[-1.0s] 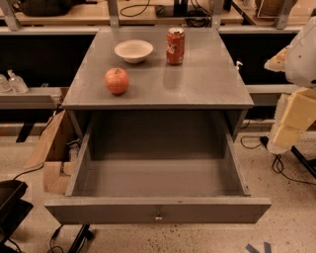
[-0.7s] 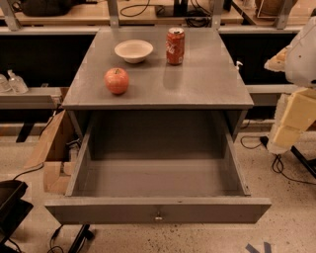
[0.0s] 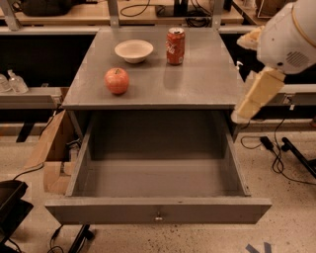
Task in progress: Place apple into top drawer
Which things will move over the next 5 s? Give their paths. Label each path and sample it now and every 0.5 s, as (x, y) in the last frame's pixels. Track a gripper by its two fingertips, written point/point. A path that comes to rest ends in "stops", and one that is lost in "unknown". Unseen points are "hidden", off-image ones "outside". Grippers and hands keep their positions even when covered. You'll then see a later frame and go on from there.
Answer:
red apple: (117, 81) (117, 81) (117, 81) (117, 81) (117, 81) (116, 81) (115, 80) (114, 79) (110, 76) (110, 83) (110, 89)
robot gripper with yellow fingers: (238, 120)/(238, 42) (193, 87)/(206, 21) (162, 79)/(182, 18) (145, 77)/(167, 20) (136, 86)/(157, 38) (125, 94)/(144, 56) (116, 91)/(131, 61) (106, 89)/(117, 67) (99, 85)/(108, 66) (99, 94)/(108, 71) (99, 103)/(108, 77)

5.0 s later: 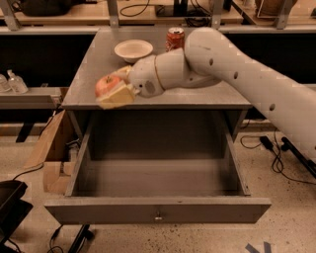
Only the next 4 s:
red apple: (110, 89) (107, 120) (106, 134) (109, 141) (117, 153) (122, 160) (124, 166) stops
robot gripper with yellow fingers: (99, 103)/(108, 77) (95, 134)/(106, 107) (95, 148)/(105, 121) (98, 154)/(107, 130) (107, 164)/(114, 142) (113, 170)/(119, 148) (115, 176)/(120, 155) stops

